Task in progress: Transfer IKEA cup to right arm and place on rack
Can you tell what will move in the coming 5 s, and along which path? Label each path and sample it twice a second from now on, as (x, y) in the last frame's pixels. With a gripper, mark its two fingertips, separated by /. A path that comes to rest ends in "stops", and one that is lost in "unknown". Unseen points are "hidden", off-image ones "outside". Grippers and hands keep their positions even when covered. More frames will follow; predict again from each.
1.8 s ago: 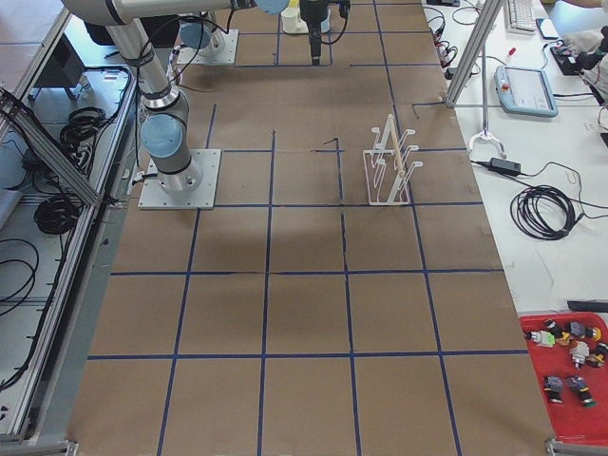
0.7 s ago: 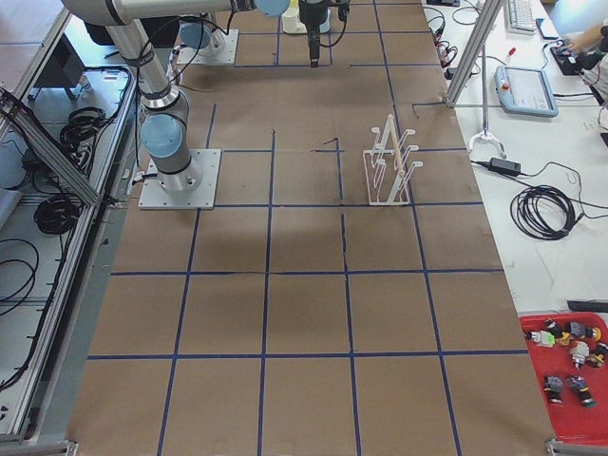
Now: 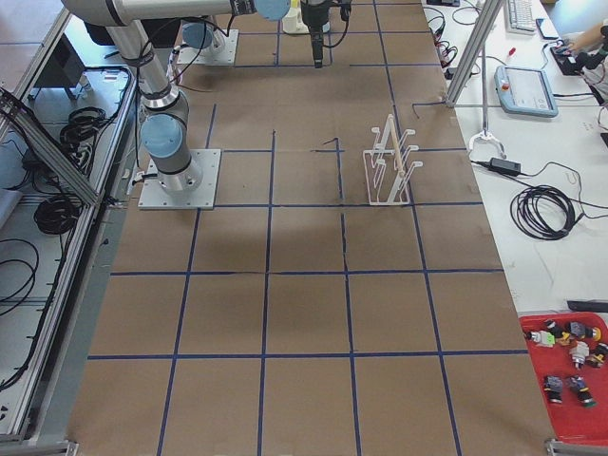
robot's left gripper: outside outside outside outside (327, 2)/(328, 11) (324, 13)/(324, 23) (323, 15)/(323, 24) (324, 19)/(324, 20) (329, 4)/(329, 5) outside outside
robot's right gripper: (318, 49)/(319, 67) (319, 51)/(320, 69) (320, 52)/(320, 70) (324, 51)/(324, 69) (339, 44)/(338, 64) (349, 34)/(347, 57) (356, 23)/(353, 49) (357, 14)/(354, 43) (348, 13)/(344, 43) (339, 16)/(333, 45) (337, 15)/(330, 43)

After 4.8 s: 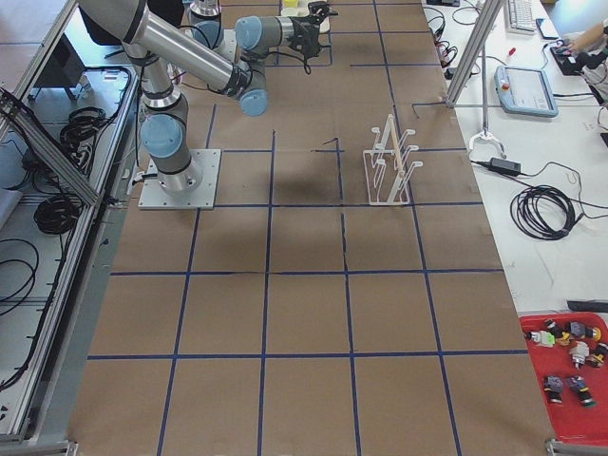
light blue cup: hidden hidden hidden hidden (354, 17) (349, 22) (345, 28) stops
robot's left gripper: outside outside outside (362, 3)/(362, 3) (343, 20)/(342, 20) (335, 27)/(334, 27) stops
robot's right gripper: (337, 16)/(331, 44) (338, 15)/(333, 43) (340, 17)/(334, 44) (345, 25)/(337, 51) (350, 35)/(340, 58) (350, 31)/(338, 52) (350, 28)/(338, 49) (355, 22)/(343, 44) stops

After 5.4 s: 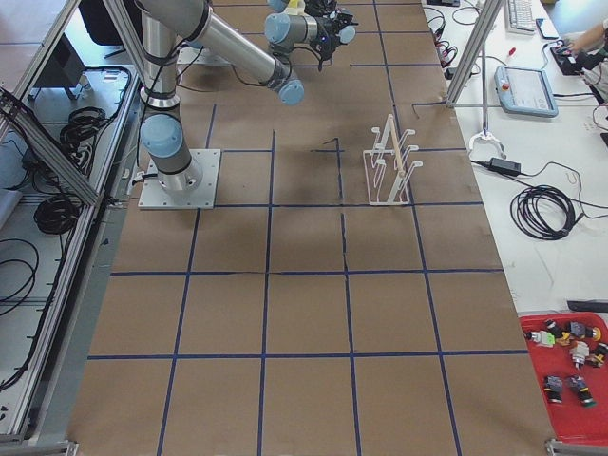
light blue cup: (345, 32) (344, 32) (344, 32) (349, 34) (365, 42) (381, 49) (394, 63) (406, 79) (418, 96) (418, 109) (415, 117)
robot's left gripper: (334, 26)/(333, 26) (337, 25)/(332, 26) (342, 23)/(330, 24) (353, 5)/(336, 6) outside outside outside outside outside outside outside
robot's right gripper: (357, 24)/(346, 43) (357, 26)/(349, 40) (357, 26)/(349, 40) (358, 26)/(350, 39) (371, 28)/(363, 42) (393, 41)/(385, 56) (417, 54)/(411, 73) (430, 74)/(428, 92) (434, 87)/(435, 101) (434, 100)/(436, 113) (430, 108)/(432, 120)

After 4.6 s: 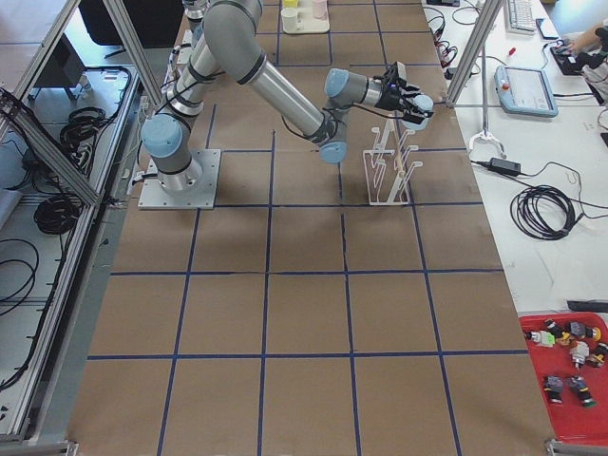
light blue cup: (418, 112) (414, 119) (410, 125) (409, 129) (408, 135) (407, 140) stops
robot's left gripper: outside outside outside/(296, 5) (294, 11)/(294, 21) (293, 15)/(293, 24) (291, 19)/(291, 22) (294, 16)/(294, 16) outside outside outside outside
robot's right gripper: (433, 103)/(435, 115) (429, 109)/(431, 121) (425, 117)/(426, 129) (424, 118)/(426, 131) (422, 112)/(424, 131) (423, 102)/(426, 121) (422, 75)/(425, 95) (401, 39)/(404, 66) (383, 20)/(382, 52) (376, 12)/(371, 43) (371, 17)/(362, 43)

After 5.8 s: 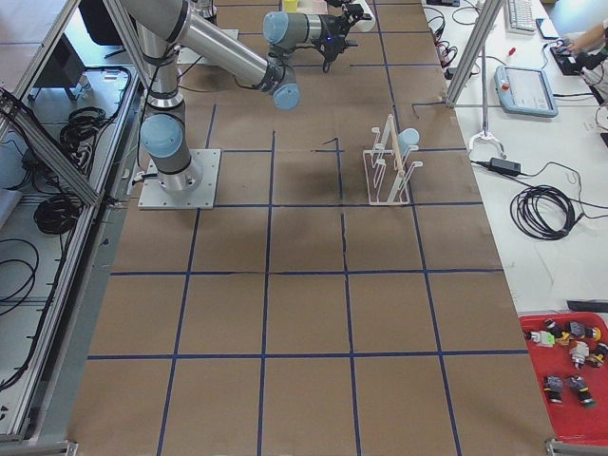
robot's left gripper: (352, 15)/(352, 15) (349, 11)/(349, 11) (346, 14)/(346, 14) (346, 15)/(345, 15) (346, 15)/(345, 15) (345, 15)/(345, 15) (345, 14)/(345, 14) (346, 14)/(345, 14) (346, 14)/(345, 14) (349, 13)/(342, 13) (353, 10)/(336, 8)
robot's right gripper: (371, 20)/(358, 43) (368, 22)/(354, 43) (365, 16)/(351, 37) (362, 13)/(347, 35) (362, 13)/(347, 34) (365, 9)/(351, 31) (368, 9)/(354, 32) (369, 10)/(356, 32) (369, 13)/(359, 29) stops

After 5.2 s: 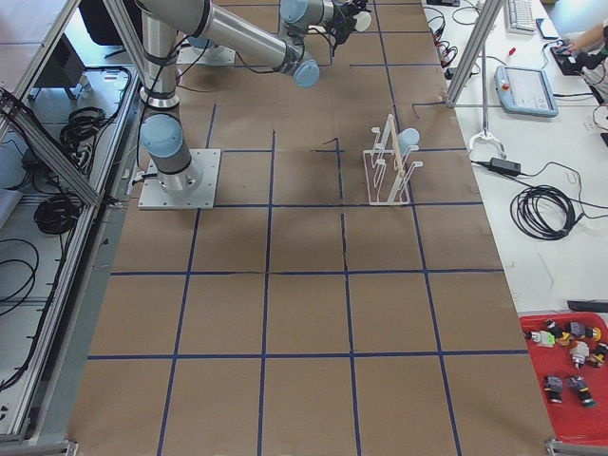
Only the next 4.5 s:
cream white cup: (360, 20) (378, 36) (397, 53) (410, 76) (419, 104) (429, 132) (429, 141) (428, 149) (425, 158) (413, 169)
robot's left gripper: (354, 6)/(338, 3) outside outside outside outside outside outside stops
robot's right gripper: (370, 13)/(360, 29) (386, 23)/(376, 40) (411, 44)/(403, 65) (422, 65)/(419, 87) (431, 96)/(432, 115) (439, 125)/(442, 141) (442, 139)/(446, 154) (441, 144)/(445, 159) (435, 148)/(438, 163) (432, 146)/(435, 164)

